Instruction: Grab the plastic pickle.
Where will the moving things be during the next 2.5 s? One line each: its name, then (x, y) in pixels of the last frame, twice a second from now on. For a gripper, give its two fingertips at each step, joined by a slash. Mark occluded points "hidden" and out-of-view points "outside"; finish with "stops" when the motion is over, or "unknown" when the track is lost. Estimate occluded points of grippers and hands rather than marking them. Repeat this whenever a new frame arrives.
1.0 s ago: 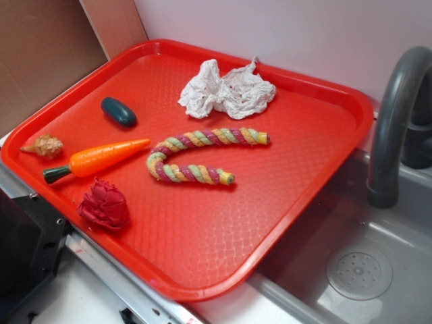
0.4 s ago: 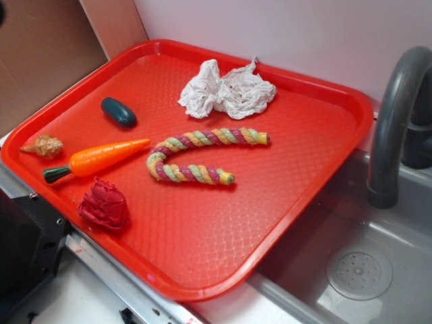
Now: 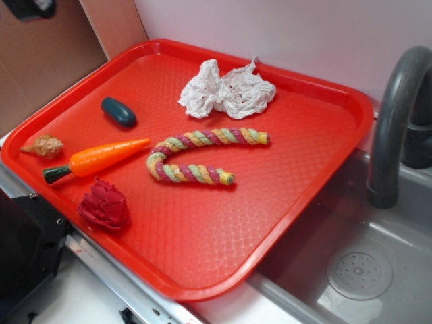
dark green plastic pickle: (119, 112) (119, 112) (119, 112) (123, 109) (118, 91) (100, 51)
robot's right gripper: outside/(44, 10) (44, 65)/(93, 48) (91, 103)/(135, 91) (107, 115)/(149, 105) (109, 109)/(138, 107) (102, 51)/(127, 63)

